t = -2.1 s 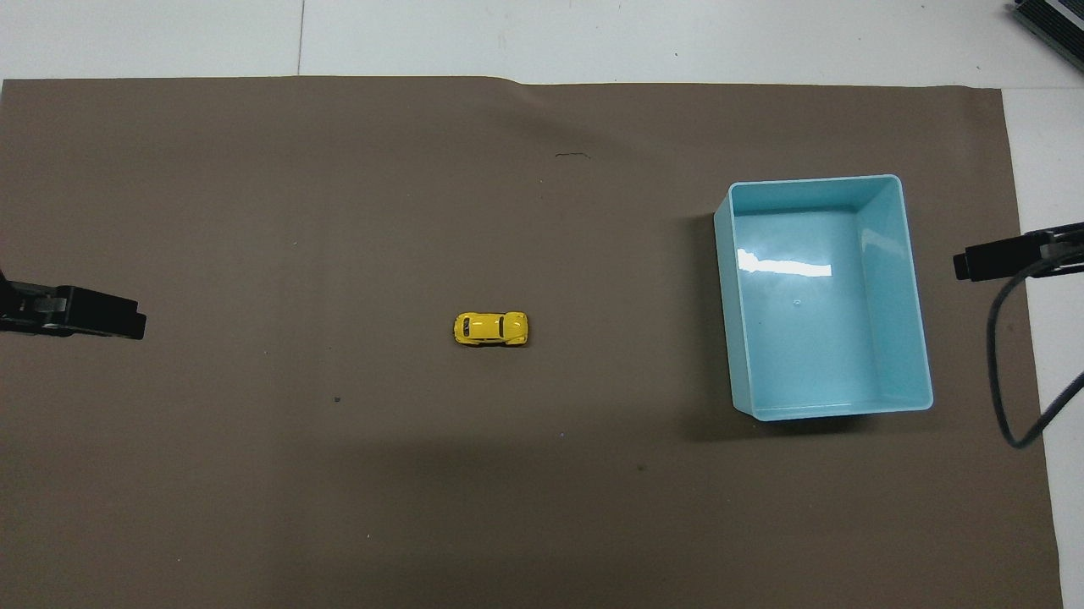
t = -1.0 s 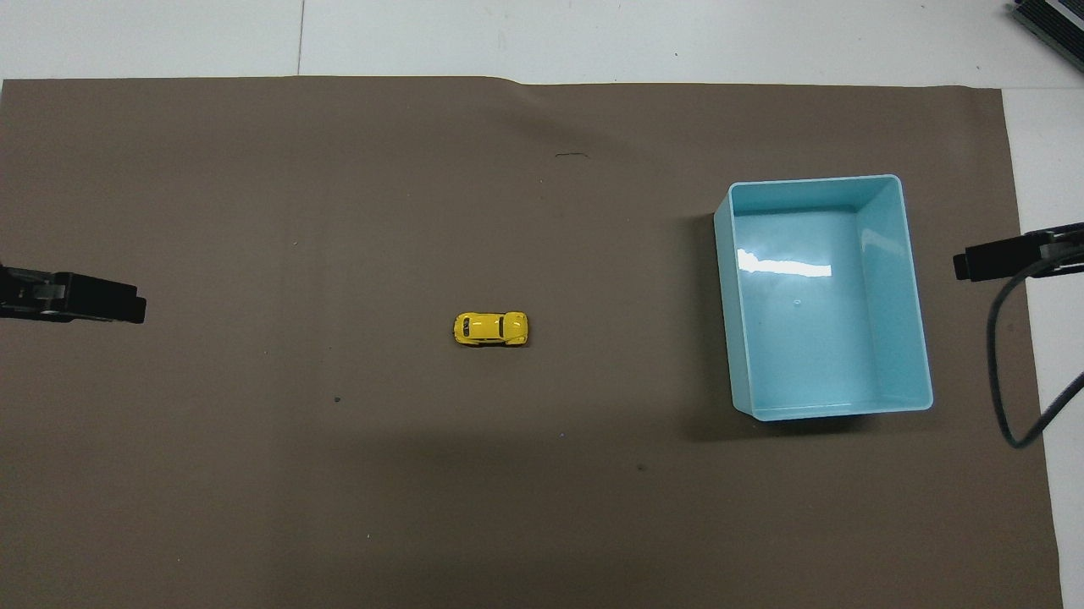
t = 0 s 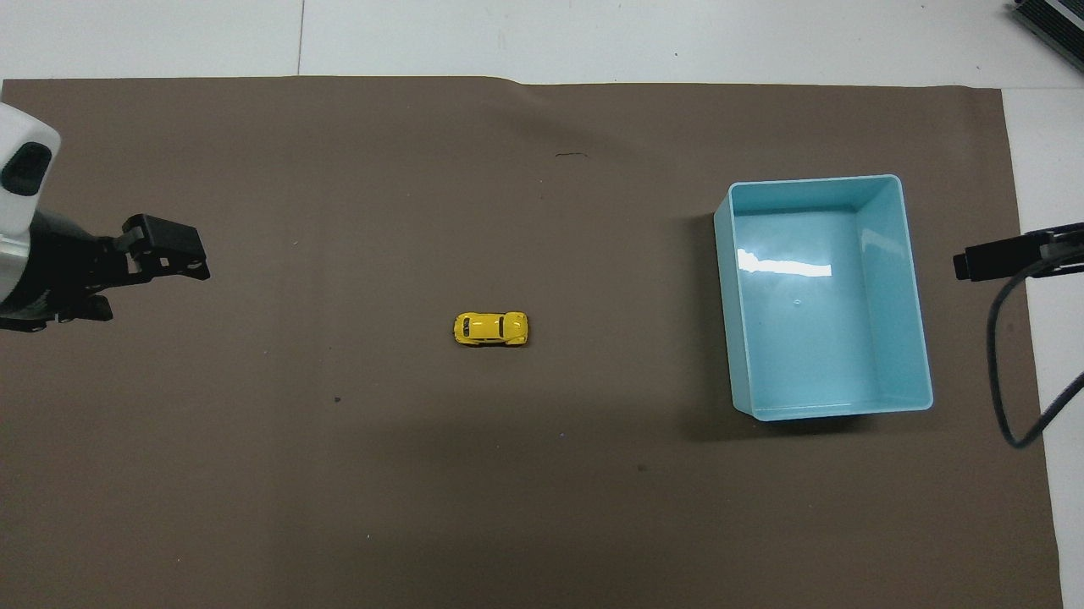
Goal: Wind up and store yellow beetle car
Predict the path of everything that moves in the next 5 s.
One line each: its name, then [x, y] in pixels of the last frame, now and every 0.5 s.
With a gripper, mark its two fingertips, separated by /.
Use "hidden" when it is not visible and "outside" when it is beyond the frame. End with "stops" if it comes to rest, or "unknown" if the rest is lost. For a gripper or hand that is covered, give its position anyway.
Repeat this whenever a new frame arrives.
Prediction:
robot's left gripper: [190, 269]/[97, 306] [233, 252]/[162, 319] [255, 220]/[231, 310] [294, 215]/[291, 304] [377, 244]/[379, 325] [461, 275]/[464, 343] [479, 281]/[482, 343] [485, 285]/[487, 344] [483, 284]/[485, 341] [483, 302]/[484, 328] [472, 301]/[473, 326]

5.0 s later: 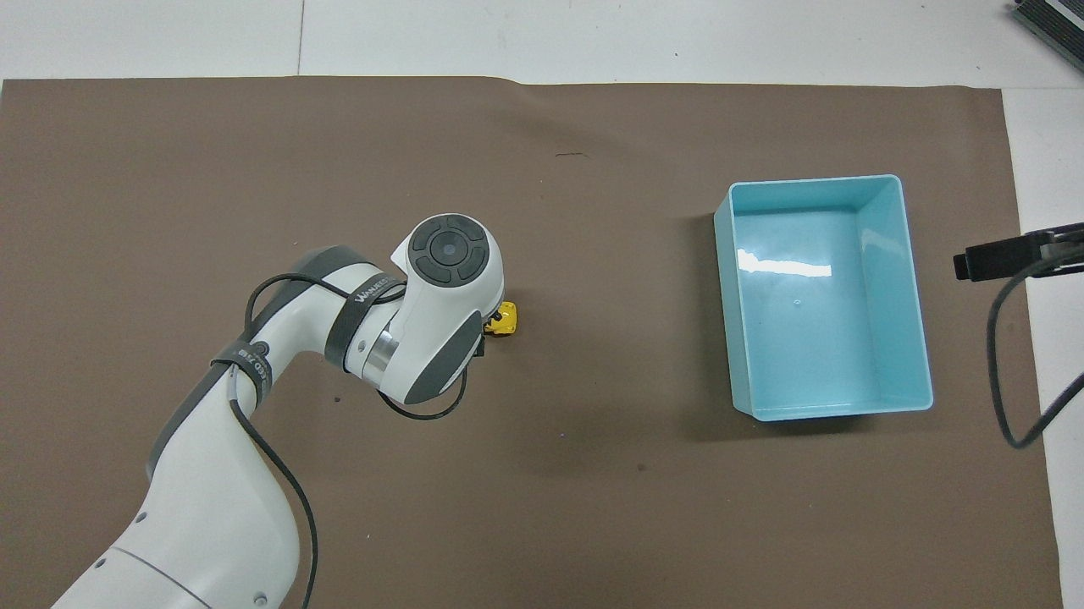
yellow beetle toy car: [479, 320] [450, 312] [418, 304] [442, 304] [517, 307] [670, 310] stops
robot's left gripper: [472, 301]/[474, 326] [441, 295]/[443, 321] [408, 287]/[410, 312] [397, 270]/[401, 312] [387, 244]/[394, 306] [385, 239]/[391, 301] [390, 229]/[385, 293] [390, 213]/[368, 277] [357, 224]/[307, 279] [318, 239]/[248, 276] [279, 252]/[199, 268]
robot's right gripper: [1063, 251]/[966, 265] [1063, 251]/[966, 265] [1063, 251]/[966, 265] [1063, 251]/[966, 265] [1063, 251]/[966, 265] [1063, 251]/[966, 265] [1063, 251]/[966, 265] [1063, 251]/[966, 265] [1051, 253]/[954, 270] [1027, 239]/[943, 288] [988, 231]/[926, 307]

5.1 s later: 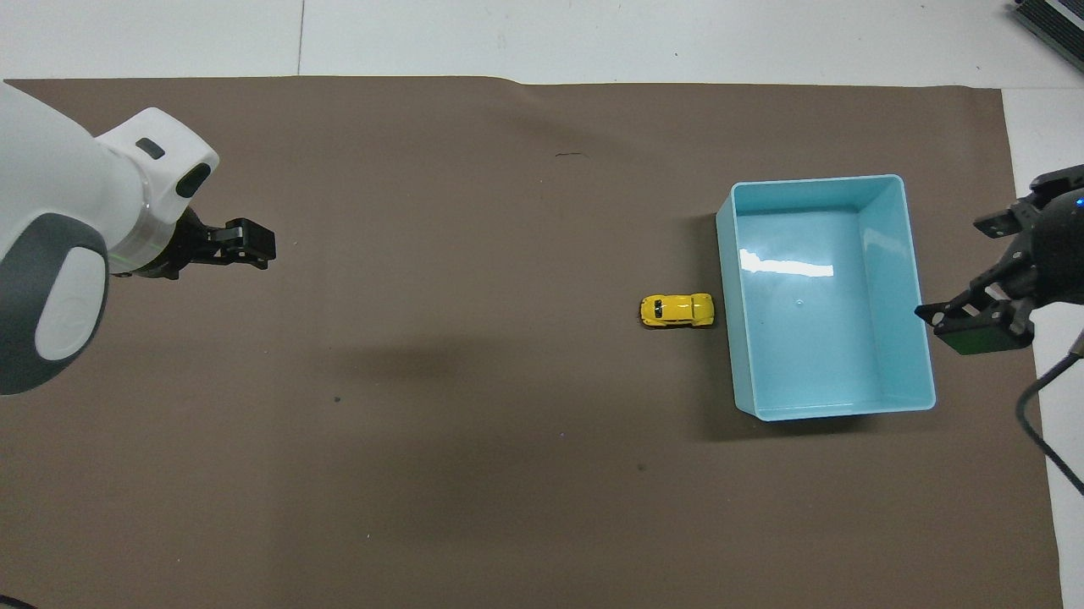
robot's left gripper: [257, 258]/[174, 269] [193, 278]/[105, 272] [133, 292]/[39, 282] [82, 312]/outside [57, 326]/outside [72, 329]/outside [39, 328]/outside stops
robot's right gripper: [985, 230]/[930, 311] [978, 223]/[946, 318] [942, 229]/[932, 330] [910, 237]/[908, 338] [861, 253]/[867, 351] [831, 259]/[840, 354] [802, 264]/[812, 354] [785, 263]/[794, 348] [766, 262]/[774, 341] [745, 258]/[752, 332] [728, 261]/[735, 333]

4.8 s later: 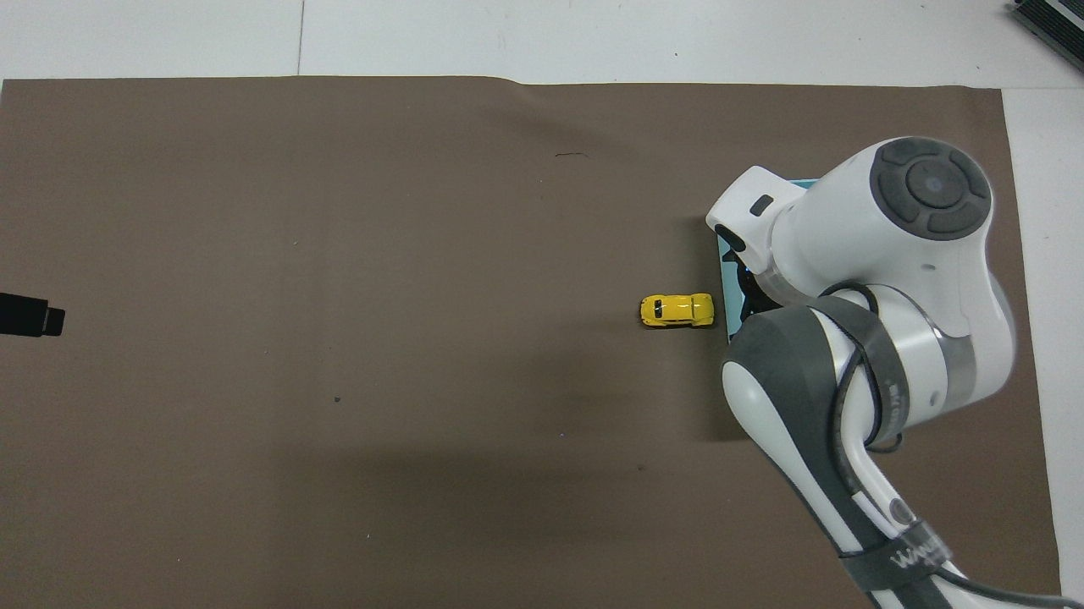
robot's right gripper: [732, 260]/[739, 333] [724, 267]/[730, 337] [700, 268]/[706, 334] [693, 269]/[698, 332] [678, 272]/[683, 332] [672, 274]/[677, 332] [673, 274]/[678, 332] [672, 278]/[677, 335] [672, 293]/[675, 324] [670, 294]/[673, 322] [668, 280]/[670, 308]

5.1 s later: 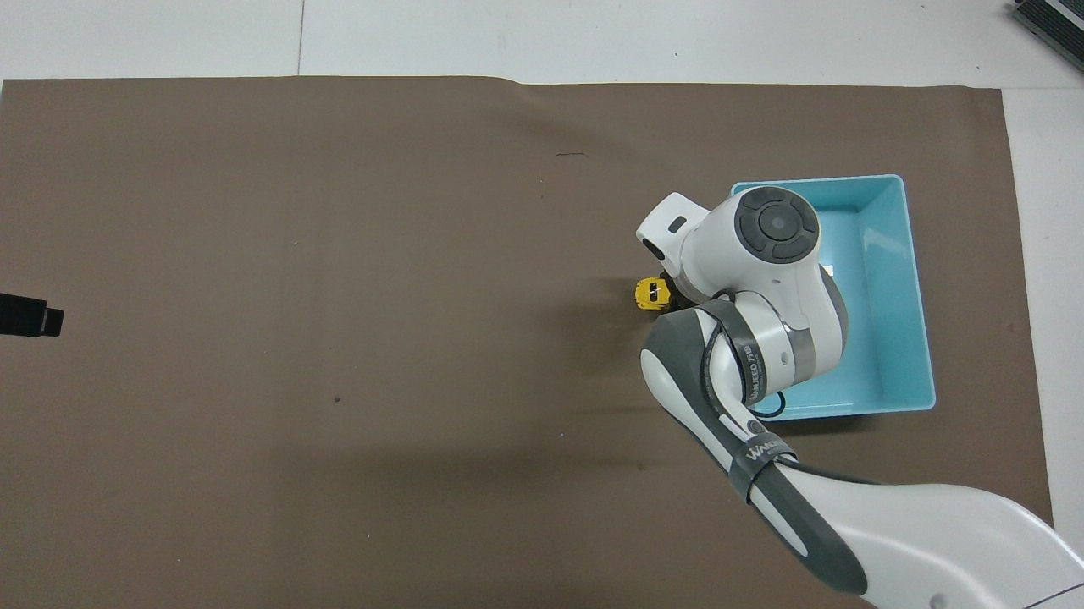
yellow beetle toy car: [674, 294] [681, 287] [715, 283] [765, 285] [818, 295] [834, 302] [832, 310] [823, 318] [817, 322] stops
robot's right gripper: [668, 277]/[670, 306] [674, 269]/[676, 300] [710, 265]/[712, 297] [756, 268]/[761, 300] [813, 278]/[821, 309] [831, 285]/[838, 316] [829, 295]/[835, 325] [817, 303]/[823, 332] [810, 306]/[815, 334] stops

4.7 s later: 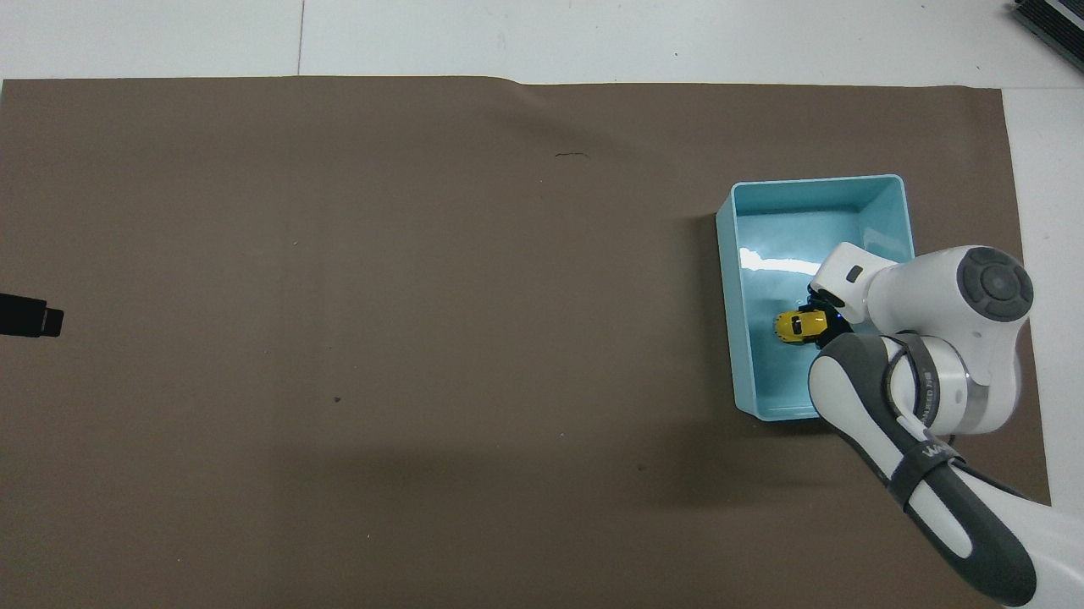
robot's right gripper: [806, 308]/[811, 336] [805, 302]/[813, 342] [805, 288]/[817, 346] [814, 279]/[827, 339] [824, 274]/[837, 336] [840, 257]/[854, 322] [859, 244]/[875, 313] [877, 237]/[890, 313] [866, 235]/[875, 313] [865, 228]/[872, 308] [883, 233]/[871, 315]

